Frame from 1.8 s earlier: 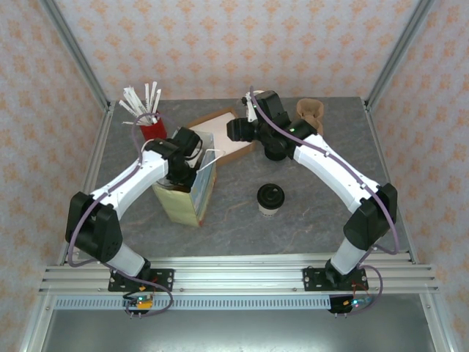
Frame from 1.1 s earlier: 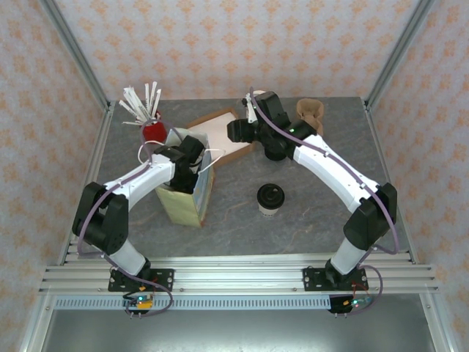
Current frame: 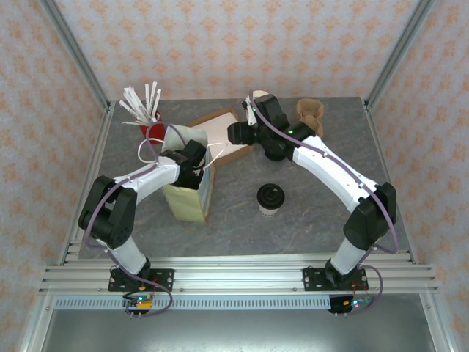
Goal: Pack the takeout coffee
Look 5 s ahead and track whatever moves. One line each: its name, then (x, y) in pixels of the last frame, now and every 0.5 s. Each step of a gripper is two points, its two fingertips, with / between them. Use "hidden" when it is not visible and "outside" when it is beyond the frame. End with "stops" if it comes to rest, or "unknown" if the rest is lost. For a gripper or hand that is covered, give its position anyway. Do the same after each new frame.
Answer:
white coffee cup with black lid: (270, 199) (270, 199) (270, 199) (270, 199) (270, 199) (270, 199) (270, 200) (268, 200) (257, 204) stops
robot's left gripper: (192, 192)/(200, 193) (193, 189)/(202, 191) (188, 191)/(201, 194) (184, 180)/(204, 183) (176, 159)/(199, 161) (164, 136)/(187, 136) (223, 159)/(242, 169) (225, 164)/(244, 175) (226, 173)/(245, 185) (242, 183)/(258, 197) (247, 191)/(262, 207)
robot's right gripper: (232, 132)/(247, 130) (232, 133)/(248, 131) (232, 133)/(248, 131) (232, 135)/(248, 132) (238, 131)/(255, 129) (257, 134)/(275, 132) (278, 164)/(295, 171) (266, 184)/(281, 191) (255, 189)/(268, 196) (291, 164)/(308, 173) (302, 166)/(321, 174)

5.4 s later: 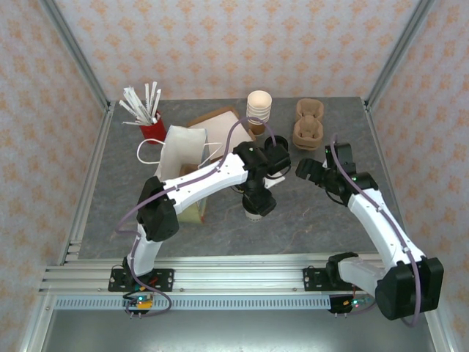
robot's right gripper: (303, 169)/(325, 178) (301, 178)/(325, 188) (301, 179)/(325, 189) (300, 179)/(324, 189) (299, 179)/(323, 189) stops

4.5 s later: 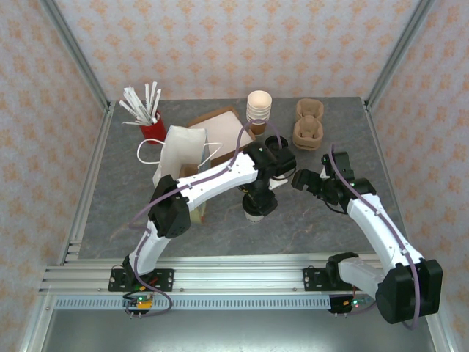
white coffee cup with black lid: (254, 205) (254, 205) (254, 202) (257, 173) (233, 160) (203, 151) (179, 147) (182, 158) (184, 169) (182, 173) (181, 177)
robot's left gripper: (250, 194)/(263, 210) (250, 195)/(262, 209) (250, 191)/(262, 205) (247, 162)/(261, 177) (198, 126)/(218, 137) (164, 126)/(187, 133) (160, 148)/(182, 152) (171, 151)/(191, 153) (172, 162)/(192, 163) (174, 165)/(194, 166) (172, 171)/(191, 172)
robot's right gripper: (297, 181)/(321, 191) (297, 182)/(321, 191) (297, 181)/(320, 191) (295, 173)/(319, 181) (276, 168)/(300, 170) (250, 168)/(275, 164) (245, 162)/(270, 157) (244, 162)/(269, 156) (246, 165)/(271, 158) stops

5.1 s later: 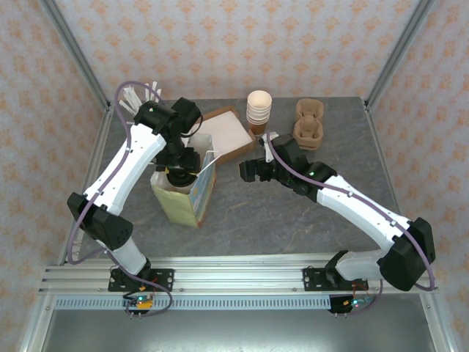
robot's left gripper: (172, 171)/(191, 172) (171, 172)/(191, 174) (169, 172)/(189, 174) (169, 172)/(189, 174) (168, 172)/(188, 175) (167, 176)/(187, 178) (168, 177)/(187, 180) (171, 174)/(190, 177) (170, 160)/(190, 163) (167, 166)/(187, 169) (167, 175)/(186, 178)
robot's right gripper: (244, 167)/(269, 160) (239, 165)/(263, 159) (220, 134)/(232, 132) (205, 138)/(213, 135) (207, 138)/(211, 137) (209, 137)/(212, 136) stops

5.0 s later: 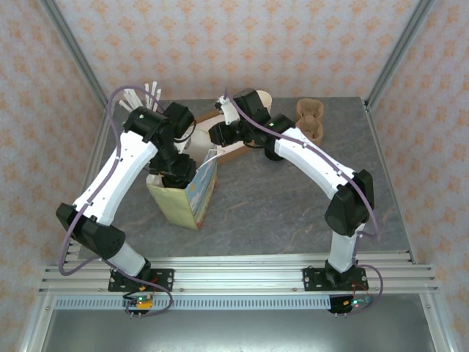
robot's left gripper: (167, 175)/(186, 178) (169, 176)/(188, 179) (169, 177)/(188, 180) (170, 177)/(189, 180) (170, 181)/(189, 184) (170, 181)/(188, 184) (170, 182)/(187, 186) (170, 182)/(187, 186) (170, 184)/(187, 187) stops

